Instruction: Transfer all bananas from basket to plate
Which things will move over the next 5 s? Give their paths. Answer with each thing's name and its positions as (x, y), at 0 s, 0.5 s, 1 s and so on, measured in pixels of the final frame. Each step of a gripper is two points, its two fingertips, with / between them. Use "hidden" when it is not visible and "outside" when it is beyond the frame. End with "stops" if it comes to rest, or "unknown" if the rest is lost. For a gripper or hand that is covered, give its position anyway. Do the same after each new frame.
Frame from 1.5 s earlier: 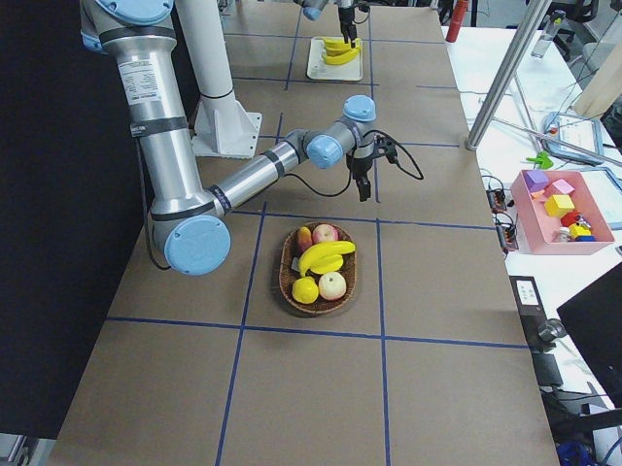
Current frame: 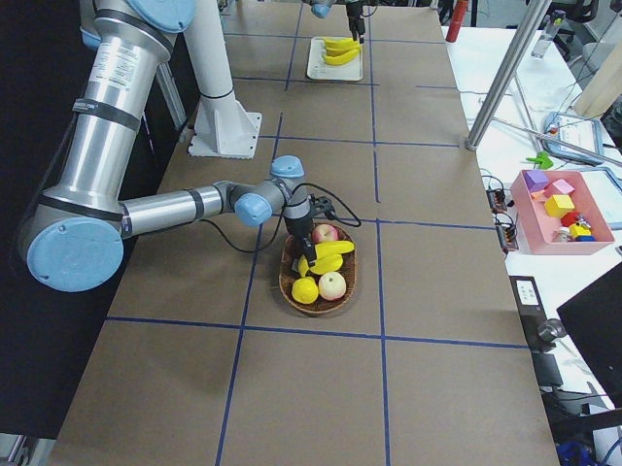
yellow banana: (324, 253) (324, 252) (330, 234) (338, 213) (346, 193) (352, 165) (358, 134) (363, 104) (360, 95) (357, 86) (357, 86)
robot's left gripper: (354, 42)/(360, 44) (354, 42)/(360, 44) (354, 42)/(360, 45) (354, 42)/(360, 45) (358, 45)/(365, 46) (365, 48)/(372, 47) (368, 59)/(374, 56) (367, 70)/(369, 64) (357, 85)/(358, 78) (357, 90)/(358, 83) (359, 91)/(360, 88)
robot's right gripper: (303, 250)/(312, 265) (304, 255)/(310, 264) (307, 252)/(312, 259) (311, 236)/(315, 245) (323, 200)/(328, 209) (342, 157)/(345, 166) (346, 121)/(347, 131) (344, 104)/(346, 114) (340, 92)/(341, 101) (337, 87)/(339, 96) (336, 86)/(338, 95)

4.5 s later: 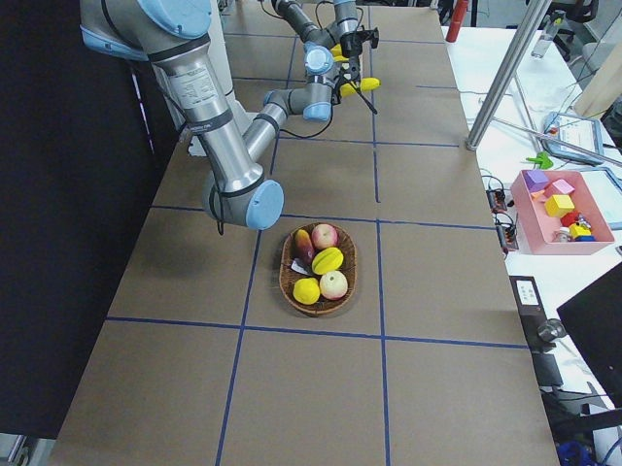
yellow banana: (357, 86) (357, 86) (358, 84) (358, 81) (351, 72) (344, 64) (340, 59) (341, 62) stops
robot's left gripper: (357, 90)/(358, 83) (359, 91)/(360, 88) (361, 90)/(362, 87) (362, 88)/(363, 86) (361, 69)/(364, 69) (353, 57)/(358, 60) (346, 54)/(350, 58) (347, 56)/(351, 60) (349, 44)/(358, 53) (359, 19)/(362, 30) outside/(360, 6)
robot's right gripper: (337, 87)/(339, 96) (336, 86)/(338, 95) (336, 79)/(339, 96) (344, 79)/(348, 103) (357, 99)/(360, 124) (368, 119)/(369, 143) (371, 128)/(373, 151) (371, 129)/(373, 153) (375, 141)/(377, 163) (376, 166)/(383, 188) (367, 214)/(381, 237)

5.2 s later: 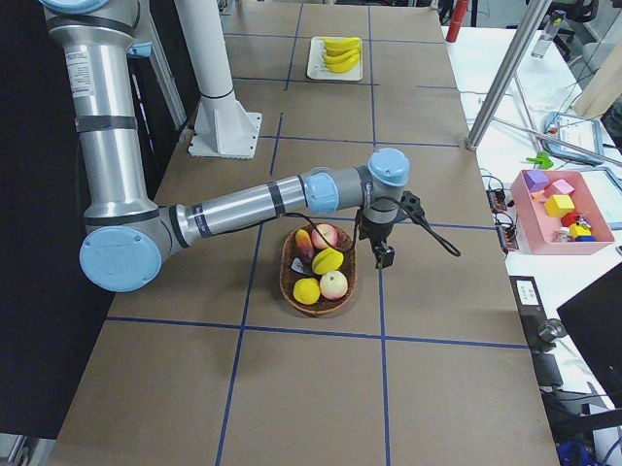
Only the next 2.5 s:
robot's left gripper: outside/(359, 2) outside/(353, 1) outside/(351, 2) outside/(346, 1) stops
robot's right gripper: (363, 238)/(378, 264) (349, 289)/(358, 321) (343, 298)/(350, 331) stops

